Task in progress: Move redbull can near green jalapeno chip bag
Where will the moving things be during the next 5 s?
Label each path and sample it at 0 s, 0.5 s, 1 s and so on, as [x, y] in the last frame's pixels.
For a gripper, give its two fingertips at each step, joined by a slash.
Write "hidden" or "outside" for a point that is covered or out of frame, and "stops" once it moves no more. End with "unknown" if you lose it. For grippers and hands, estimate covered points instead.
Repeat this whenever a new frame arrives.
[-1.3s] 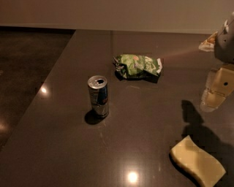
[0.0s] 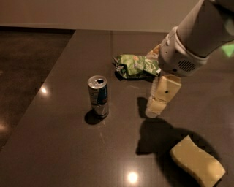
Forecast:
Red Bull can: [99, 96] [99, 96] [99, 96] [99, 96] [99, 96] [100, 95] [105, 88] [114, 80] [124, 74] [129, 73] [131, 76]
robot gripper: [150, 114]/[147, 57] [132, 114]/[131, 60] [114, 114]/[114, 64] [102, 115]/[102, 67] [94, 114]/[95, 72] [94, 102]/[96, 77] [99, 92]/[102, 72] [108, 83]/[111, 64] [118, 76]/[121, 58] [123, 75]/[126, 58] [125, 77]/[128, 60]

